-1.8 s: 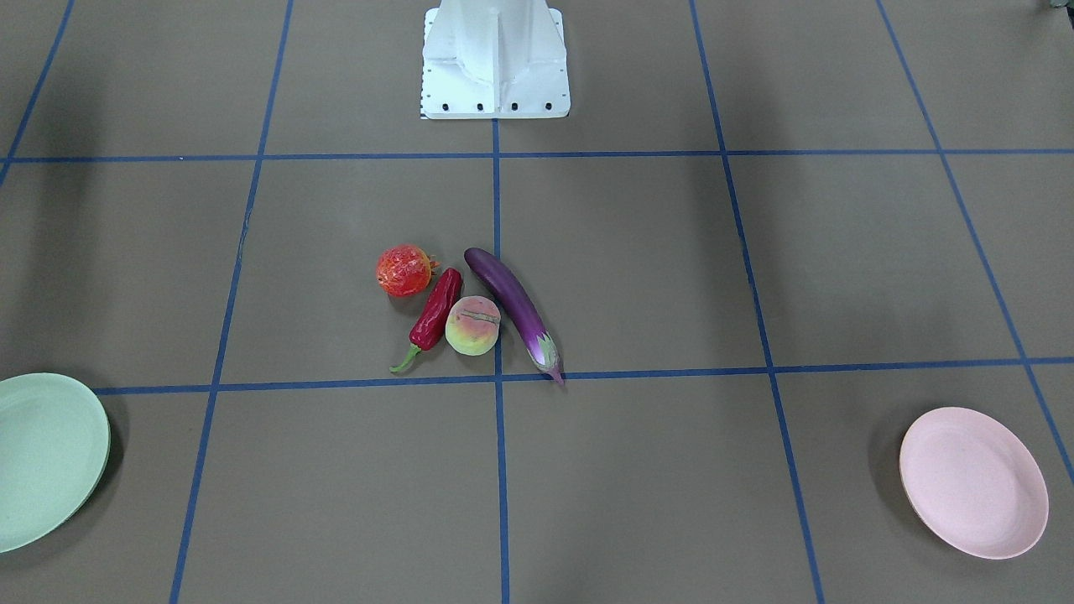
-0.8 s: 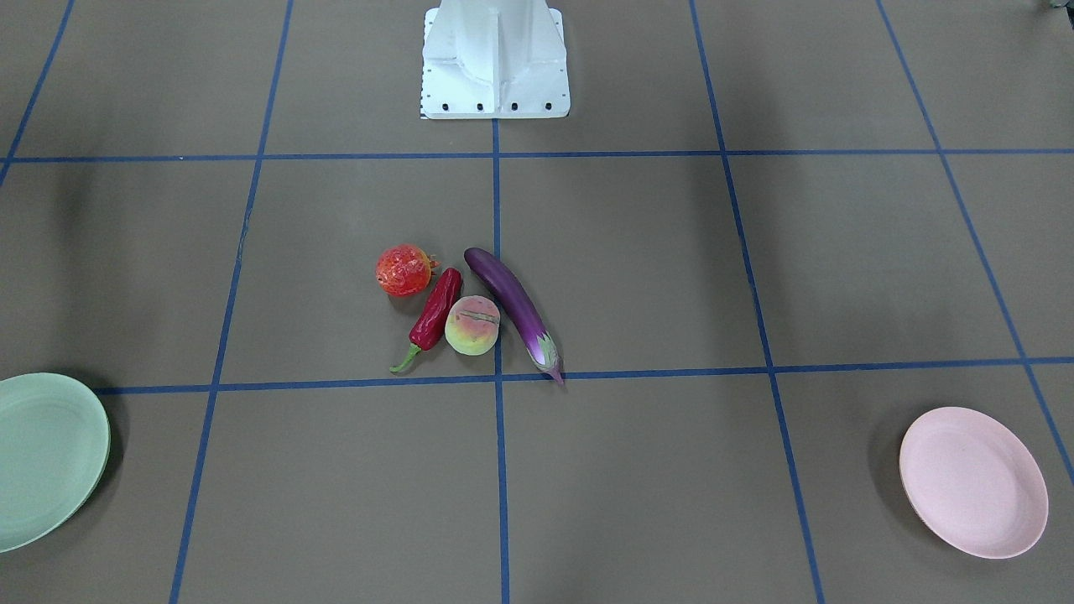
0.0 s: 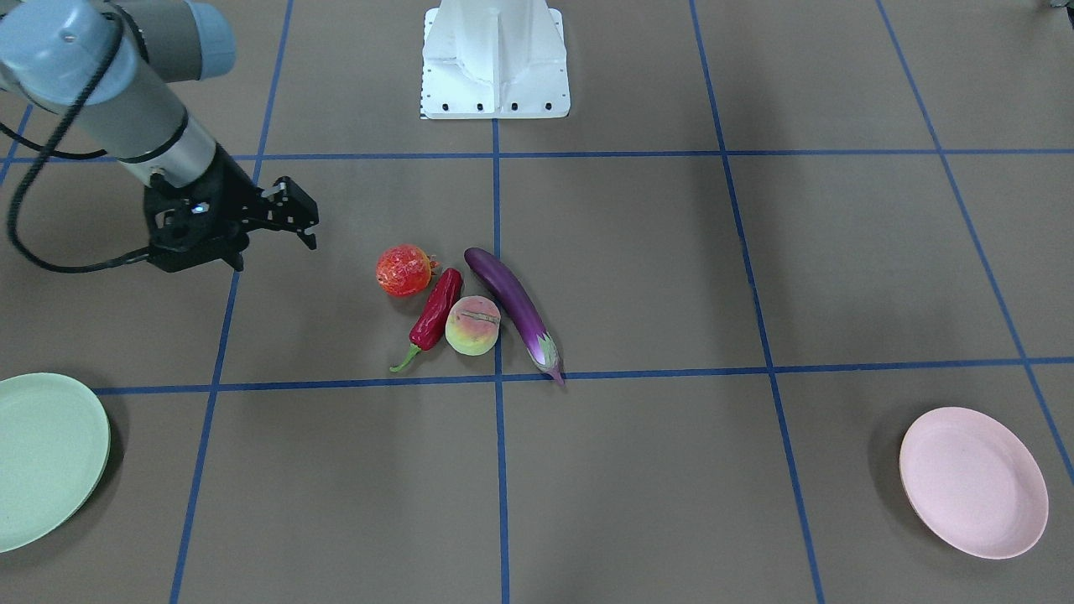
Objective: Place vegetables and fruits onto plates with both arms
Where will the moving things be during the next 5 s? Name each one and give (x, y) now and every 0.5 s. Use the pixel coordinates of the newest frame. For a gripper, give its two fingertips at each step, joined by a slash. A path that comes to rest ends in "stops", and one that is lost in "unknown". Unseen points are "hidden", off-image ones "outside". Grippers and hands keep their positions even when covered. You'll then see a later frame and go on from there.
red pomegranate: (404, 272) (404, 272) (404, 272) (404, 272) (371, 286) (266, 332) (161, 377) (80, 409) (57, 407) (34, 405) (26, 406)
robot's right gripper: (311, 244)/(244, 265) (416, 262)/(354, 276) (436, 267)/(376, 278) (431, 266)/(372, 276) (428, 264)/(373, 273) (400, 286)/(347, 298) (270, 338)/(208, 363) (81, 406)/(17, 442) (44, 415)/outside (171, 397)/(100, 418) (411, 356)/(344, 365)

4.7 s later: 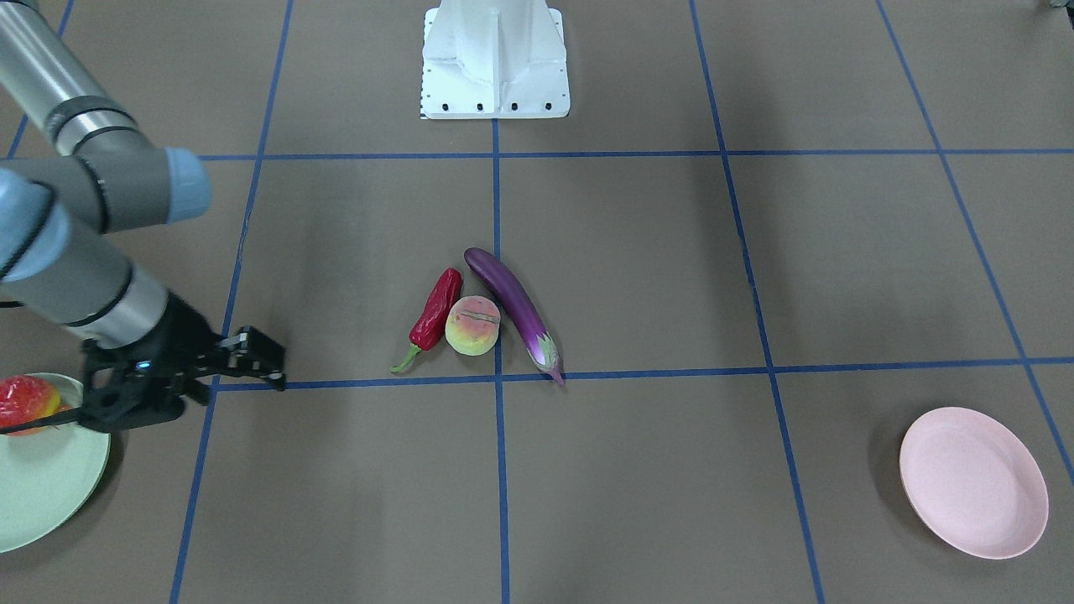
yellow-pink peach: (473, 325) (473, 325) (473, 325) (473, 325) (473, 325) (438, 352) (383, 393) (199, 438) (115, 454) (92, 453) (68, 451)
robot's right gripper: (273, 384)/(204, 399) (461, 338)/(395, 345) (507, 324)/(443, 329) (502, 320)/(440, 324) (502, 315)/(444, 319) (495, 321)/(447, 325) (416, 369)/(361, 385) (227, 419)/(166, 451) (58, 428)/outside (41, 424)/outside (33, 427)/outside

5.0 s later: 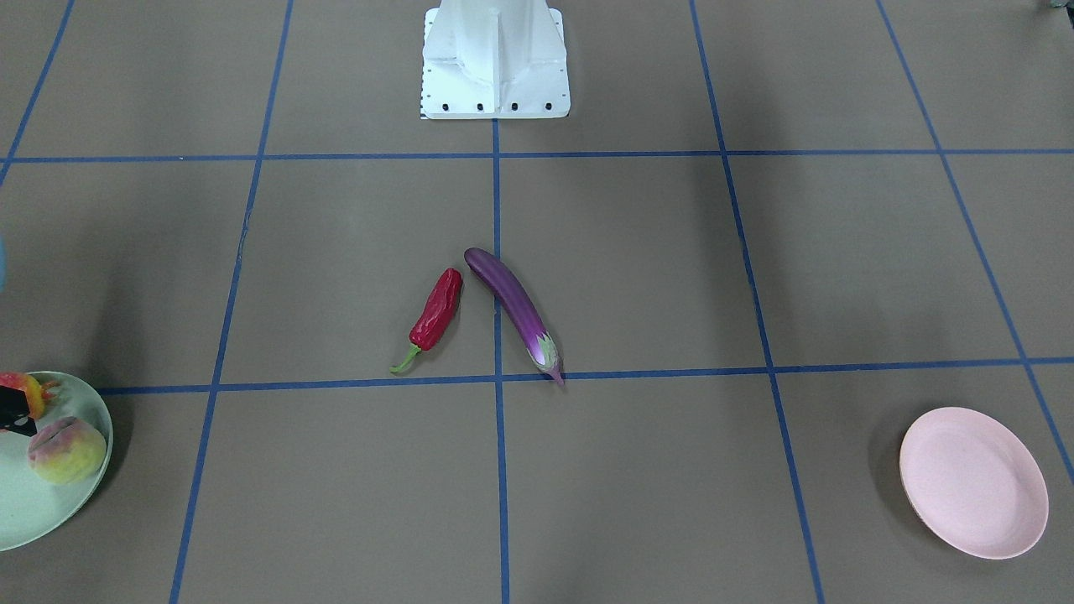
purple eggplant: (517, 310) (517, 310) (517, 310) (517, 310) (517, 310) (517, 310) (517, 310) (517, 310) (570, 336) (655, 377) (748, 415)
robot's left gripper: outside outside outside/(1039, 193) (954, 252)/(893, 233) (753, 286)/(694, 285) (607, 301)/(549, 312) (535, 300)/(479, 316) (535, 303)/(481, 318) (531, 313)/(503, 319) (591, 347)/(563, 349) (793, 428)/(761, 423)
robot's right gripper: (31, 427)/outside outside outside outside outside outside outside outside outside stops

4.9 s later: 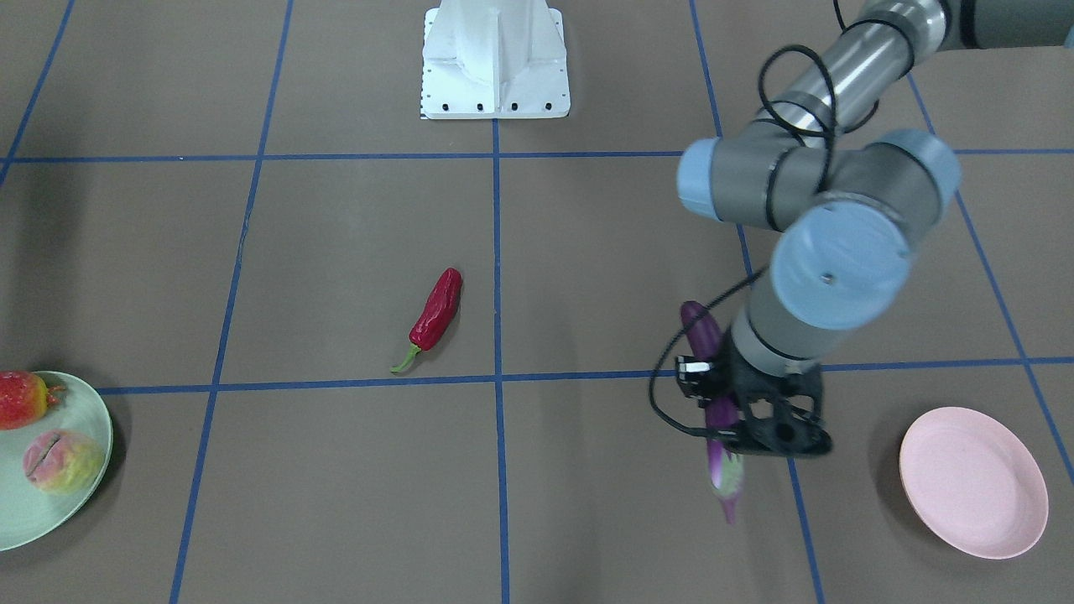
purple eggplant: (717, 406) (827, 437) (938, 467) (1013, 488) (1012, 488) (1005, 486) stops
red chili pepper: (433, 315) (433, 315) (433, 315) (433, 315) (433, 315) (433, 315) (433, 315) (433, 315) (442, 324) (456, 339) (470, 353)
robot's left gripper: (729, 402)/(698, 400) (933, 472)/(901, 464) (1013, 484)/(981, 475) (1026, 488)/(947, 471) (870, 439)/(798, 433) (609, 346)/(545, 337) (497, 315)/(438, 301) (462, 324)/(407, 313) (460, 321)/(410, 310) (454, 317)/(410, 307) (452, 330)/(431, 325)

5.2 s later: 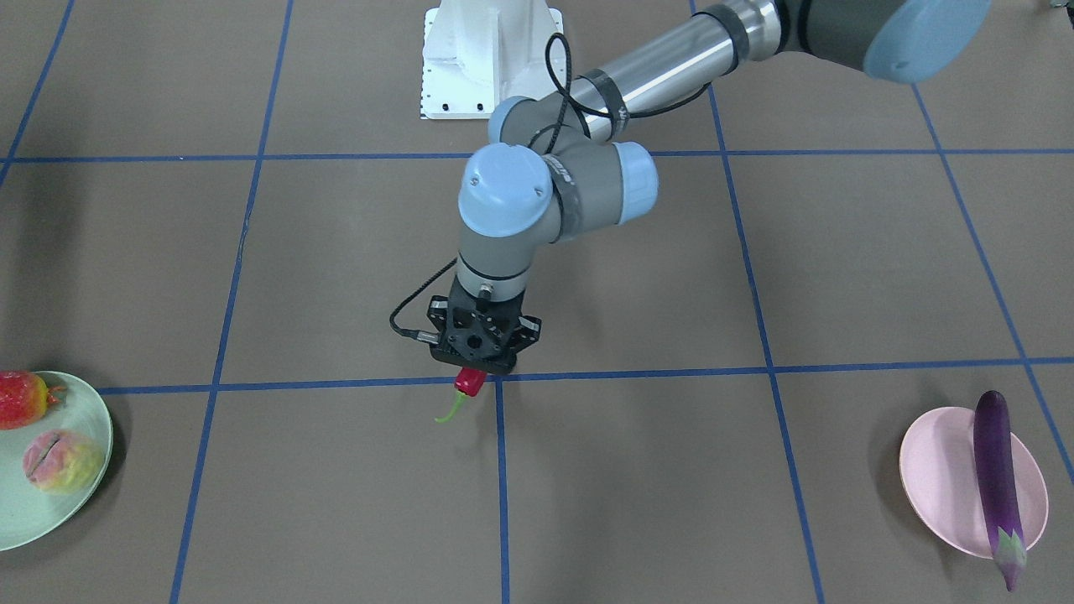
red chili pepper: (475, 359) (664, 409) (853, 459) (934, 469) (958, 457) stops
robot's left gripper: (487, 357)/(466, 352) (678, 440)/(655, 434) (884, 486)/(861, 480) (978, 477)/(954, 472) (1005, 465)/(967, 458) (1041, 471)/(962, 455) outside/(1017, 399) outside/(1051, 286) outside/(1069, 219) outside outside

